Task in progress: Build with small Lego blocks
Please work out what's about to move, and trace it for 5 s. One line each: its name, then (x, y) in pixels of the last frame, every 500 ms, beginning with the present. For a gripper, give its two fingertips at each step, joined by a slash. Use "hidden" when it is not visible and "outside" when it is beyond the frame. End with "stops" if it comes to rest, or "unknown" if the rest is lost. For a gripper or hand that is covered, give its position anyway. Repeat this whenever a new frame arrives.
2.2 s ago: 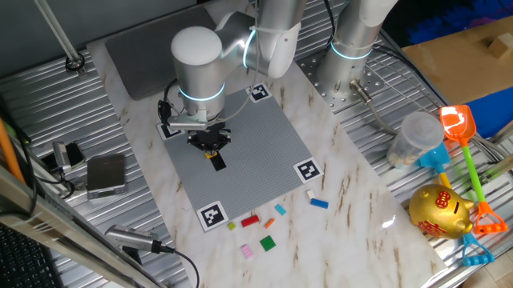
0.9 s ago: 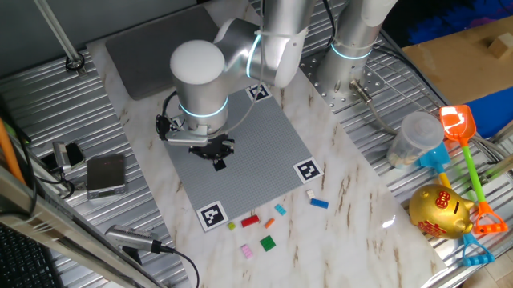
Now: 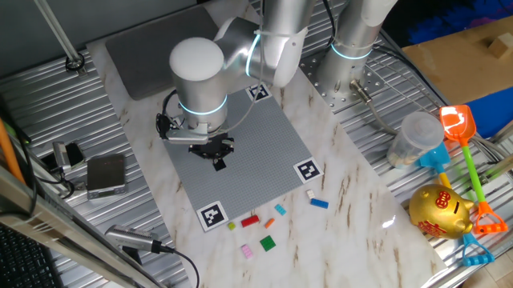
gripper: (214, 160)/(214, 160) (215, 163)/(215, 163) (228, 184)/(228, 184) (241, 204)/(241, 204) (236, 196)/(236, 196) (240, 203)/(240, 203) (246, 221)/(246, 221) (249, 228)/(244, 225) (255, 235)/(238, 217) stops

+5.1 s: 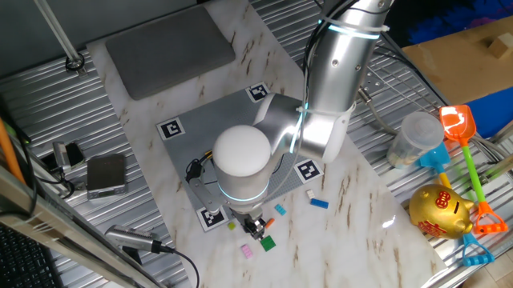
gripper: (255, 234)/(239, 214) (255, 234)/(239, 214) (253, 231)/(239, 214) (247, 192)/(237, 183) (245, 197)/(236, 188) (245, 202)/(236, 193) (247, 210)/(237, 201) (248, 217)/(239, 208) (248, 223)/(239, 213) (250, 224)/(244, 215) (251, 220)/(247, 214)

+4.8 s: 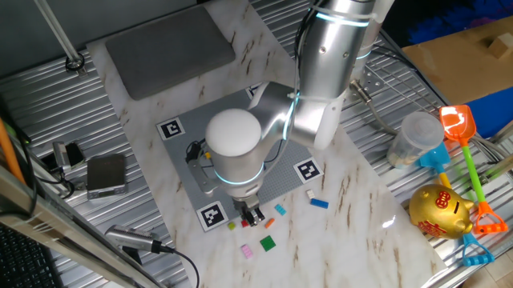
red Lego brick: (250, 221) (250, 221) (250, 221) (250, 221) (250, 221) (250, 221) (250, 221) (247, 212) (242, 197) (237, 185) (235, 185)
gripper: (250, 220)/(247, 214) (252, 221)/(248, 216) (254, 222)/(250, 216) (254, 222)/(251, 216) (254, 223)/(250, 217) (253, 222)/(251, 218) (253, 222)/(251, 218) (247, 209)/(244, 206) (240, 190)/(237, 187) (239, 184)/(236, 182) (239, 186)/(236, 183)

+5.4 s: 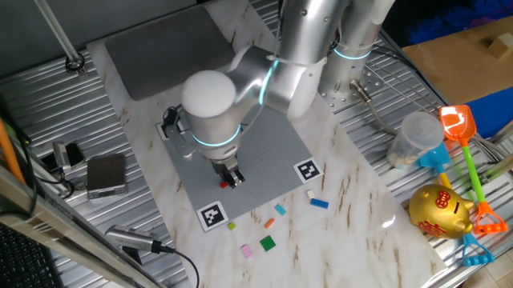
red Lego brick: (228, 182) (227, 176) (226, 169) (226, 169) (226, 171) (225, 168) (221, 164) stops
gripper: (230, 182)/(228, 178) (228, 175)/(226, 171) (228, 168)/(225, 165) (228, 167)/(225, 164) (229, 172)/(226, 169) (225, 169)/(223, 165) (222, 165)/(220, 162) stops

